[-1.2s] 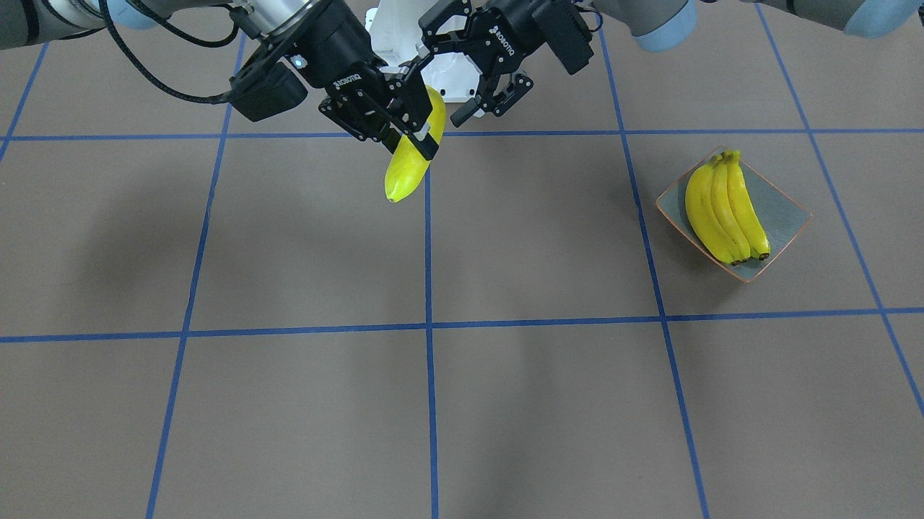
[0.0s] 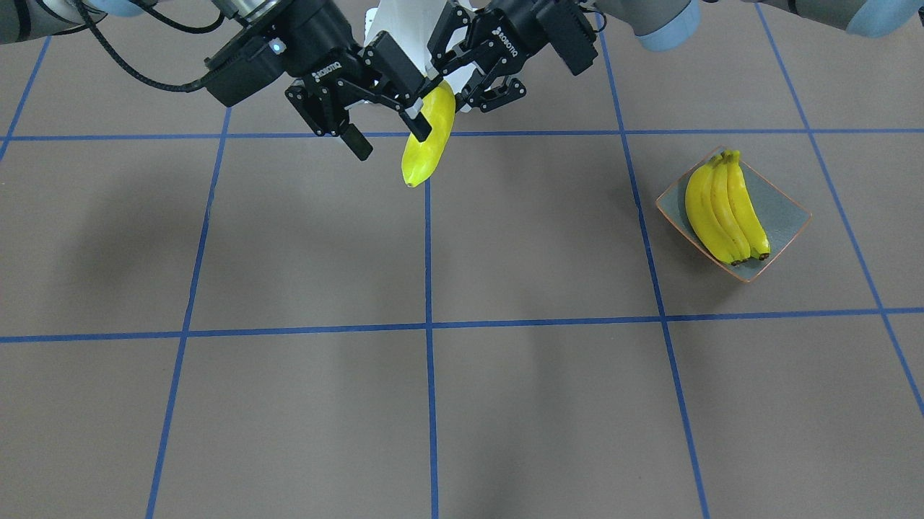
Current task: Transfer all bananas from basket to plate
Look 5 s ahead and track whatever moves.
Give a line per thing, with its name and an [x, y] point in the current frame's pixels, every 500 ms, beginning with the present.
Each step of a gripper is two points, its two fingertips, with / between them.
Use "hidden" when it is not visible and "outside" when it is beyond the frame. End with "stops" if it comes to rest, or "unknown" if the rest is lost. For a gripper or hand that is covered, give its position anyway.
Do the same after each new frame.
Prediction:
single yellow banana: [429, 134] [495, 142] [560, 150] [633, 159] [712, 174] [722, 187] [732, 201] [741, 211] stops
robot's left gripper: [439, 116]/[419, 95] [475, 119]/[456, 100] [534, 133]/[516, 119] [644, 142]/[625, 130] [734, 164]/[712, 152] [794, 192]/[770, 181] [800, 207]/[777, 197] [766, 208]/[746, 196] [766, 208]/[727, 184] [770, 206]/[725, 178] [830, 192]/[774, 167]
robot's right gripper: [422, 140]/[368, 158] [325, 207]/[269, 218] [182, 278]/[121, 285] [32, 283]/outside outside outside outside outside outside outside outside

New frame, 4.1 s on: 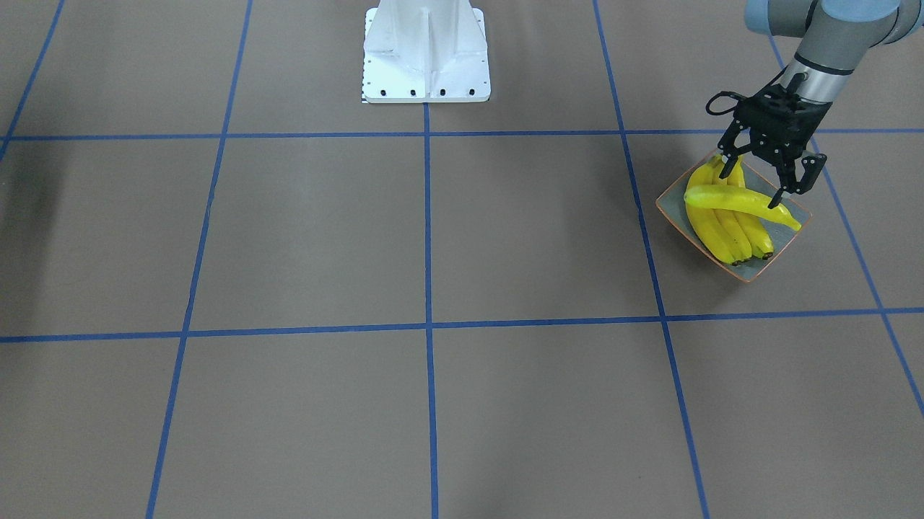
robot's left gripper: [768, 208]/[726, 182] [776, 205]/[729, 177] [857, 184]/[799, 161] outside/[909, 143] outside outside outside outside outside stops

